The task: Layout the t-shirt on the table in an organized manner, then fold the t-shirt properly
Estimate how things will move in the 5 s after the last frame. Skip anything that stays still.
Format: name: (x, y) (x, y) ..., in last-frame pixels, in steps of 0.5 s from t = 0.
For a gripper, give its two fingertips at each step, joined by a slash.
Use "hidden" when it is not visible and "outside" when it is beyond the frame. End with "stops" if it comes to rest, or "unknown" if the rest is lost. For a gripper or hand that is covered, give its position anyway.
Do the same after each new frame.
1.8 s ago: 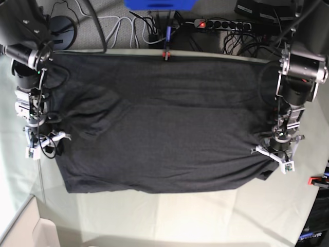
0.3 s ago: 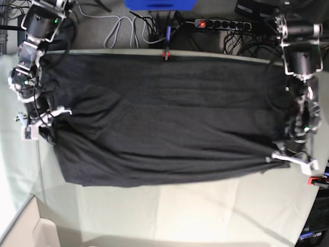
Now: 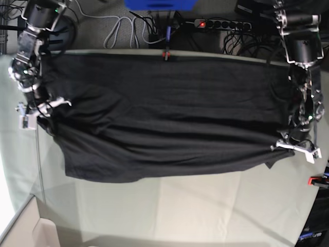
dark grey t-shirt: (166, 115) (163, 109) (163, 109) (163, 109) (162, 109) (161, 109) (161, 109) (161, 109) (161, 109) (164, 113) (167, 117)
robot's left gripper: (290, 149)/(289, 149) (292, 141)/(291, 141) (290, 127)/(285, 130) (312, 141)/(297, 150) (289, 162)/(274, 167) (282, 154)/(266, 157) (272, 157)/(271, 157) (273, 161)/(273, 161) (273, 161)/(273, 161) (273, 161)/(273, 161) (276, 190)/(276, 191)
robot's right gripper: (55, 133)/(54, 133) (44, 120)/(44, 120) (48, 117)/(44, 117) (39, 121)/(27, 120) (40, 126)/(28, 124) (40, 124)/(28, 123) (50, 151)/(38, 150) (71, 172)/(60, 171) (76, 155)/(64, 154) (75, 158)/(75, 158) (60, 181)/(59, 181)

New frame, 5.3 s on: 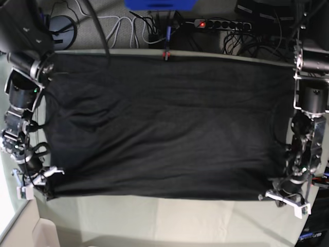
dark grey t-shirt: (168, 127) (163, 120) (167, 115) (166, 104) (167, 102) stops
robot's left gripper: (279, 203)/(279, 203) (280, 190)/(280, 190) (297, 189)/(297, 189) (301, 146)/(300, 146) (296, 120)/(296, 120) (295, 115)/(295, 115) (297, 104)/(290, 109) (301, 102)/(287, 110) (305, 104)/(291, 112) (312, 103)/(299, 112) (312, 103)/(299, 112)
robot's right gripper: (51, 193)/(50, 193) (40, 171)/(39, 171) (44, 157)/(43, 157) (46, 130)/(45, 130) (50, 106)/(49, 106) (49, 101)/(48, 101) (52, 93)/(50, 93) (37, 96)/(25, 94) (47, 130)/(35, 128) (47, 128)/(37, 126) (42, 119)/(42, 119)

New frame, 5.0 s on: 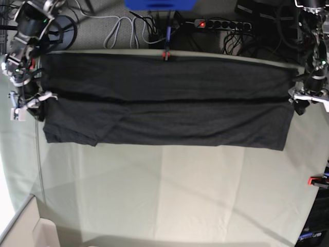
robot's left gripper: (312, 103)/(299, 112) (313, 104)/(299, 113) (315, 107)/(295, 121) (299, 103)/(278, 116) (296, 104)/(275, 116) (296, 105)/(274, 117) (311, 118)/(291, 133) (297, 107)/(277, 120) (296, 106)/(276, 119) (300, 116)/(279, 128) (300, 113)/(278, 125)
robot's right gripper: (42, 119)/(42, 119) (49, 109)/(48, 109) (55, 100)/(54, 100) (54, 99)/(54, 99) (54, 99)/(54, 99) (52, 100)/(51, 100) (48, 108)/(38, 108) (55, 106)/(45, 106) (55, 106)/(45, 106) (54, 129)/(40, 128) (49, 128)/(37, 126)

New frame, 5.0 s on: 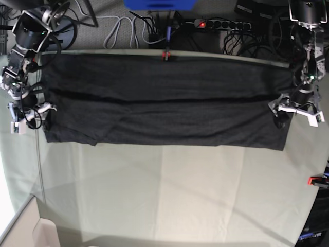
robot's left gripper: (300, 113)/(278, 125) (299, 112)/(278, 124) (299, 112)/(278, 124) (299, 112)/(278, 125) (299, 113)/(278, 125) (299, 113)/(278, 125) (304, 114)/(283, 126) (303, 113)/(282, 125) (313, 97)/(292, 109) (298, 93)/(275, 100) (293, 72)/(271, 79)
robot's right gripper: (49, 128)/(36, 126) (49, 122)/(48, 121) (35, 122)/(34, 122) (43, 109)/(42, 109) (37, 86)/(36, 86) (46, 68)/(45, 68) (41, 58)/(40, 58) (54, 51)/(53, 51) (54, 49)/(44, 45) (51, 58)/(41, 54) (41, 63)/(31, 58)

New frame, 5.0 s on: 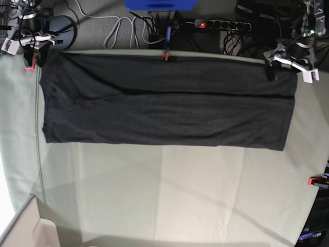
robot's left gripper: (293, 71)/(271, 78) (303, 67)/(282, 76) (303, 74)/(282, 83) (304, 80)/(282, 90) (302, 81)/(281, 91) (302, 79)/(282, 90) (295, 82)/(284, 87) (293, 82)/(283, 86) (293, 79)/(280, 84) (291, 79)/(282, 83) (287, 80)/(286, 81)
robot's right gripper: (41, 63)/(31, 58) (45, 67)/(35, 63) (45, 67)/(35, 62) (47, 63)/(38, 58) (47, 66)/(38, 61) (50, 63)/(41, 58) (54, 63)/(44, 58) stops

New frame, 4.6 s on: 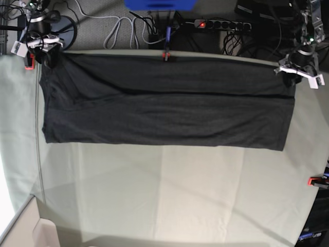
dark grey t-shirt: (166, 101) (166, 101) (166, 101) (166, 101) (166, 101) (166, 101) (166, 101) (165, 101) (165, 101) (163, 101) (146, 100)
robot's left gripper: (290, 79)/(283, 82) (287, 80)/(286, 81) (290, 78)/(280, 83) (299, 87)/(288, 93) (296, 96)/(285, 103) (297, 101)/(285, 107) (294, 98)/(283, 105) (295, 98)/(284, 104) (289, 98)/(287, 99) (284, 113)/(283, 114) (219, 104)/(217, 104)

